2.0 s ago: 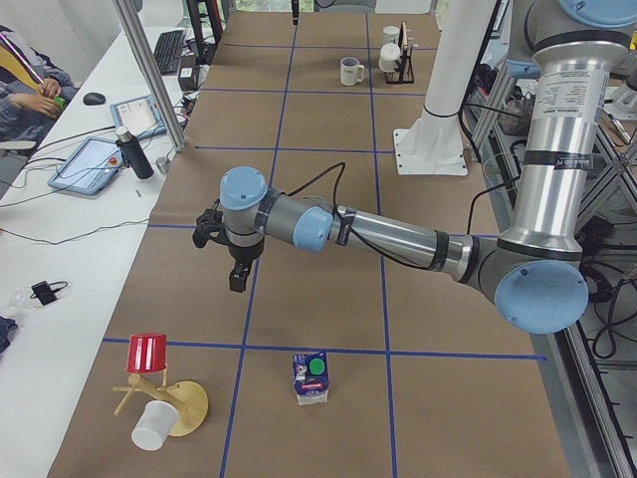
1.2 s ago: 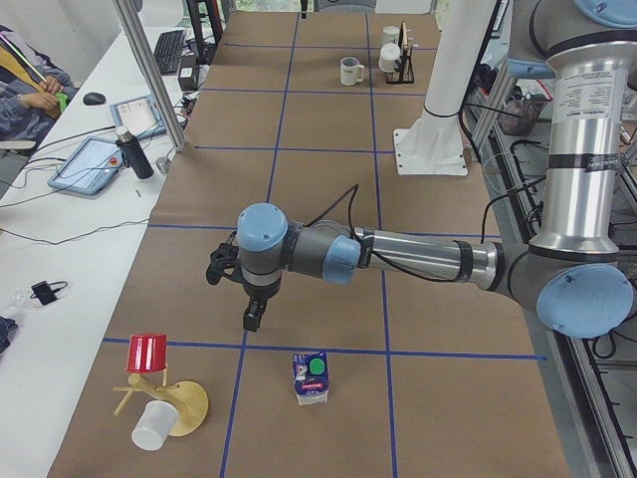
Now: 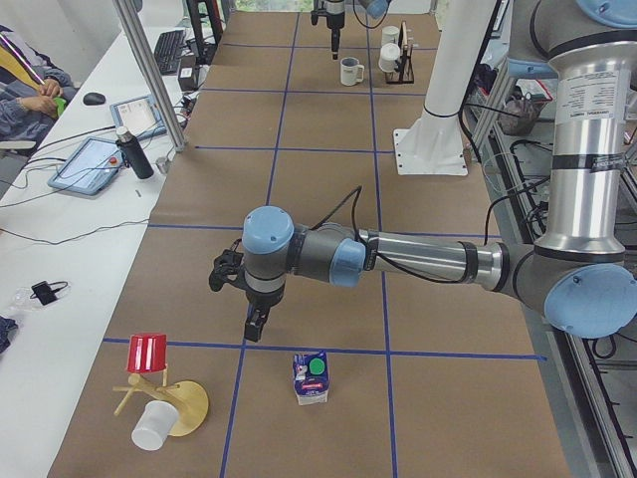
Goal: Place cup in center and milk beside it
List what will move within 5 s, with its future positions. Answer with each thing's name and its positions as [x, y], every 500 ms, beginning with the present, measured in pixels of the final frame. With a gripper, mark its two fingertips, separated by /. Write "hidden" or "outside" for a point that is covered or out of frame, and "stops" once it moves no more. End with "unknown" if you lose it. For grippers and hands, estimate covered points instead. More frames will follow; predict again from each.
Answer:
white mug with handle: [350, 72] [350, 72] [350, 72] [343, 78] [335, 85] [309, 105] [282, 126] [278, 135] [276, 140] stops
left gripper: [252, 341]/[256, 334] [252, 340]/[256, 334] [253, 340]/[257, 334] [253, 338]/[257, 332] [254, 337]/[257, 331] [254, 336]/[257, 330] [254, 336]/[257, 329] [256, 337]/[260, 330] [265, 345]/[269, 339] [285, 367]/[287, 359] [307, 395]/[307, 382]
right gripper: [334, 60]/[335, 56] [341, 66]/[341, 61] [347, 72]/[347, 66] [341, 77]/[341, 71] [333, 83]/[333, 77] [306, 103]/[306, 96] [278, 123]/[279, 117] [271, 125]/[273, 118] [270, 107]/[274, 100] [279, 69]/[286, 61] [294, 54]/[299, 47]

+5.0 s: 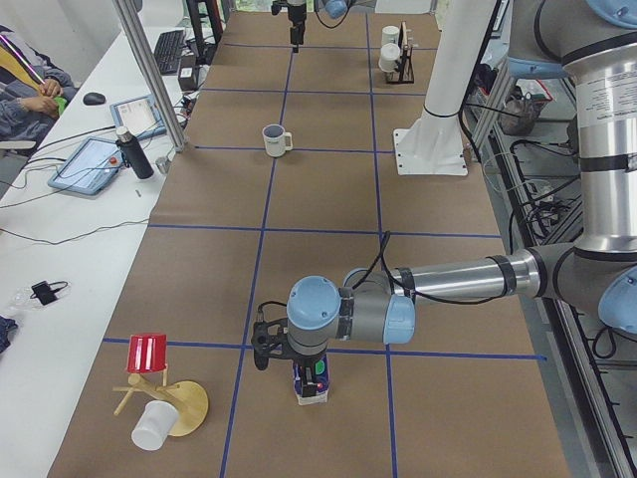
blue and white milk carton: [311, 377] [311, 377] [311, 377] [282, 337] [248, 289] [248, 194] [259, 149] [262, 142] [263, 145] stops
left gripper: [309, 396]/[309, 383] [309, 396]/[309, 384] [310, 396]/[309, 385] [279, 349]/[279, 339] [240, 291]/[243, 282] [237, 183]/[240, 177] [247, 132]/[249, 128] [251, 137]/[253, 132] [253, 156]/[255, 151] [254, 175]/[256, 169] [243, 220]/[247, 213]
right gripper: [295, 53]/[300, 46] [296, 53]/[300, 46] [297, 53]/[301, 46] [300, 51]/[304, 45] [302, 50]/[306, 43] [304, 47]/[308, 41] [305, 46]/[309, 40] [305, 45]/[309, 39] [304, 45]/[308, 38] [304, 44]/[307, 37] [306, 33]/[308, 27]

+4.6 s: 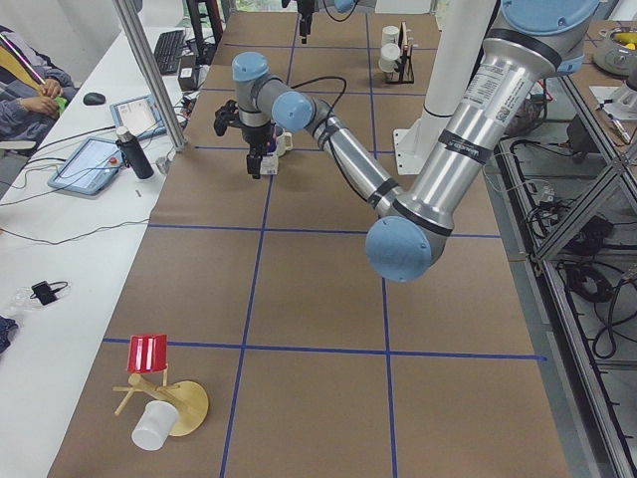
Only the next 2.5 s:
left gripper: [255, 179]/[257, 173] [239, 233]/[244, 226] [226, 283]/[233, 275] [232, 300]/[239, 292] [237, 313]/[243, 305] [240, 316]/[245, 308]
right gripper: [304, 44]/[307, 37] [307, 29]/[309, 24] [310, 16]/[311, 12] outside outside outside

